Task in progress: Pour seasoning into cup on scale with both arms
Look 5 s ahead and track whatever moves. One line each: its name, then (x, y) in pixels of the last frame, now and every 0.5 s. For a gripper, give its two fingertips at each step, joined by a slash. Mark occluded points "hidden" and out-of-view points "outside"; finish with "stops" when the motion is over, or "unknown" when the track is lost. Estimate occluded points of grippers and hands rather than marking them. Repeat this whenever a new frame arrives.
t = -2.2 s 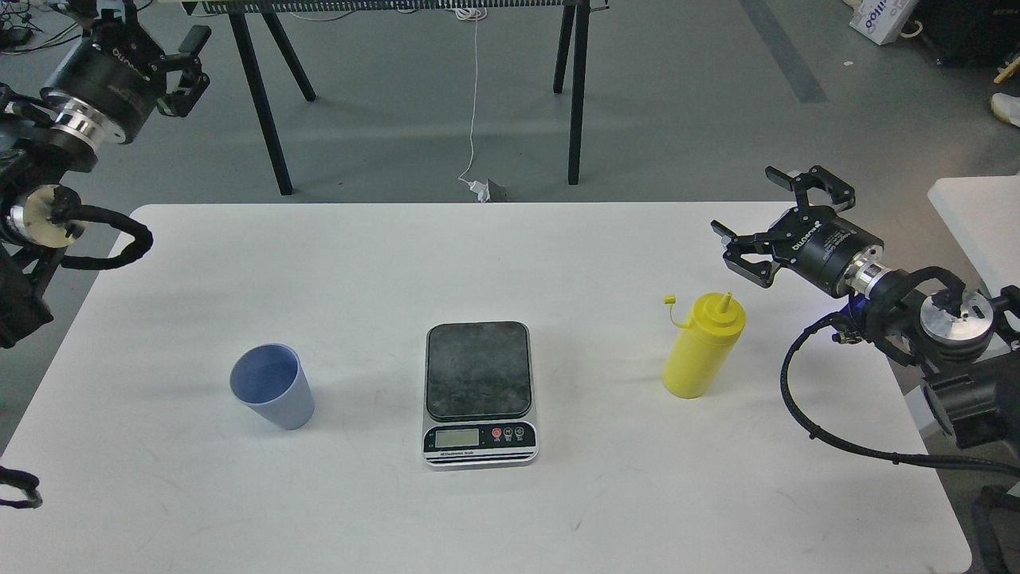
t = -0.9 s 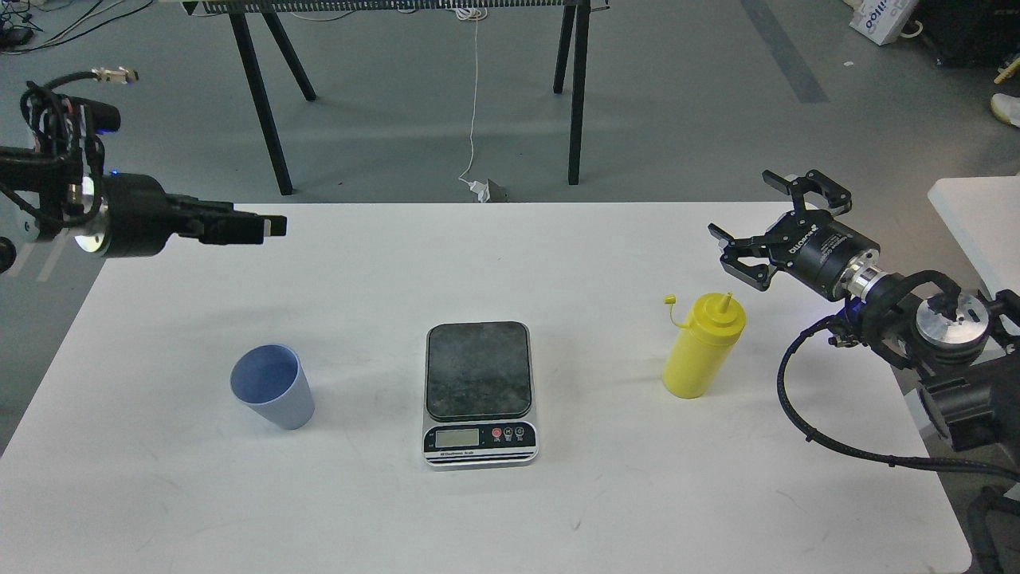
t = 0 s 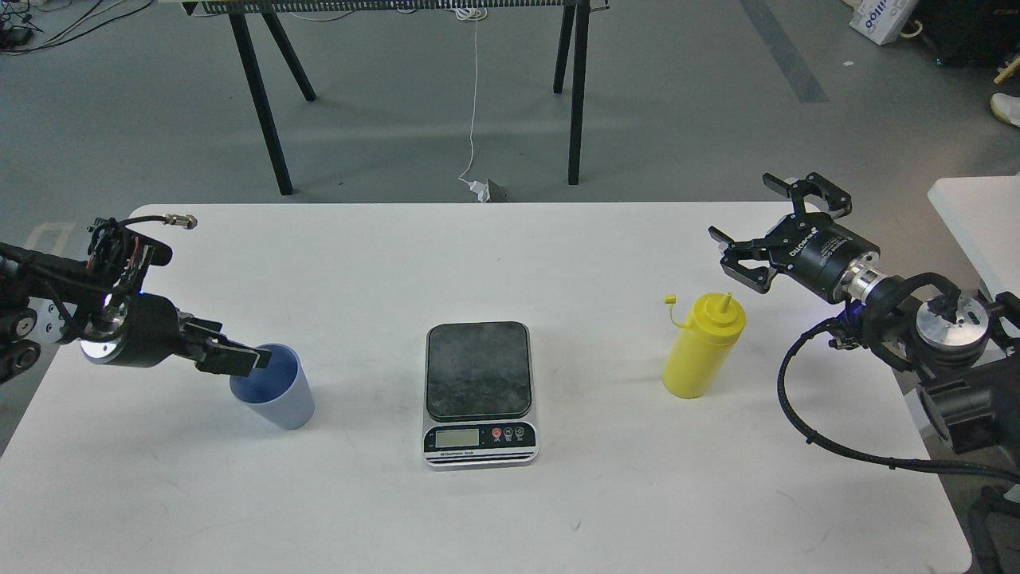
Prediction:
blue plastic cup: (273, 386) (273, 386) (273, 386) (328, 370) (402, 346) (452, 336) (464, 346) (486, 348) stops
robot's left gripper: (269, 363)/(224, 336) (284, 377)/(246, 353) (262, 386)/(259, 383) (272, 358)/(271, 358) (432, 274)/(430, 274) (442, 324)/(440, 322) (458, 333)/(451, 327) (478, 329)/(443, 304) (443, 121)/(415, 152) (392, 104)/(379, 152) (400, 117)/(386, 163)
robot's right gripper: (767, 177)/(717, 225) (771, 178)/(721, 225) (772, 181)/(721, 228) (771, 184)/(721, 231) (770, 184)/(720, 231) (773, 185)/(722, 231) (774, 184)/(723, 230) (771, 187)/(721, 234) (844, 128)/(785, 184) (854, 342)/(802, 383) (775, 360)/(728, 394)

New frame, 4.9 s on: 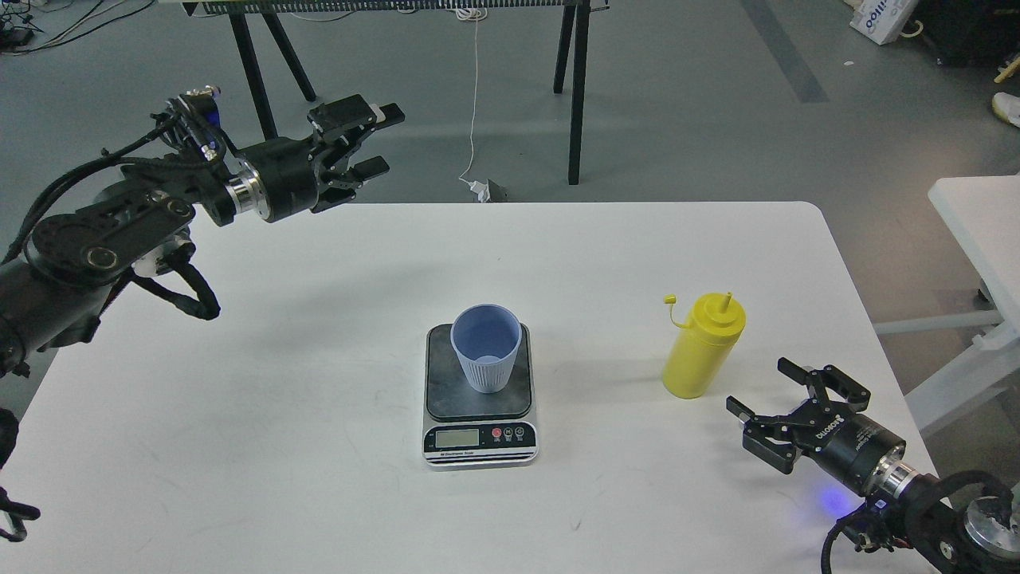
yellow squeeze bottle: (703, 344) (703, 344) (702, 344) (695, 193) (622, 79) (508, 123) (481, 172) (483, 198) (586, 126) (687, 73) (703, 235)
robot's left gripper: (401, 117)/(387, 163) (397, 129)/(383, 175) (395, 135)/(381, 181) (391, 130)/(378, 176) (337, 122)/(342, 178) (241, 138)/(273, 195) (234, 136)/(266, 193) (238, 137)/(270, 194) (236, 138)/(267, 195) (192, 131)/(224, 189) (219, 133)/(250, 191)
robot's right gripper: (783, 362)/(735, 396) (748, 351)/(701, 384) (706, 347)/(674, 370) (697, 218)/(696, 219) (557, 58)/(557, 60) (497, 91)/(498, 92) (465, 156)/(466, 156) (468, 174)/(470, 174) (513, 72)/(514, 73) (683, 78)/(682, 80) (693, 257)/(691, 259)

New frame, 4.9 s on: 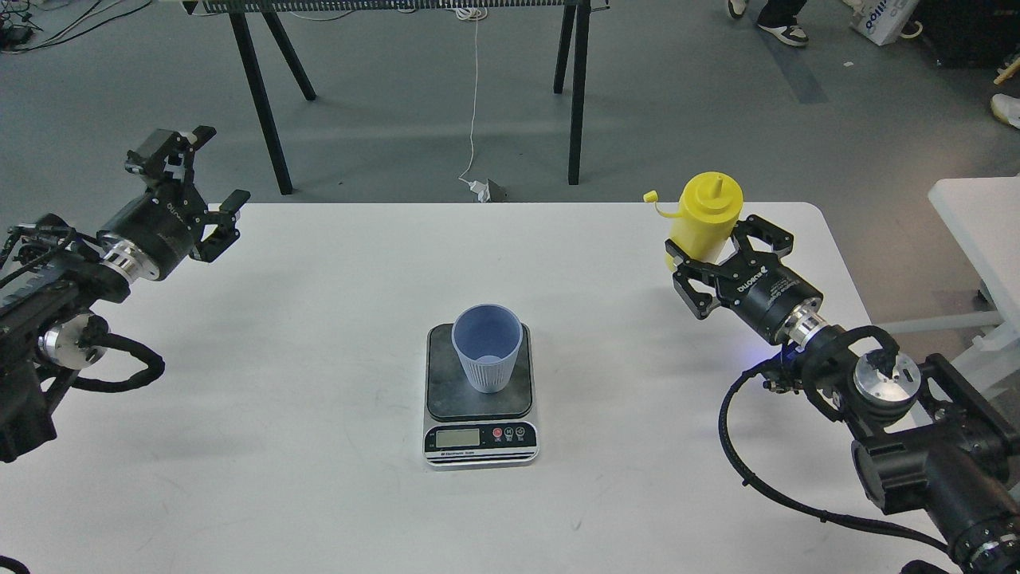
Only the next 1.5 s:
yellow squeeze bottle: (703, 223) (708, 336) (714, 357) (714, 357)
robot's right gripper: (691, 242)/(689, 244) (704, 328)/(684, 340) (739, 364)/(691, 396) (848, 295)/(790, 340)

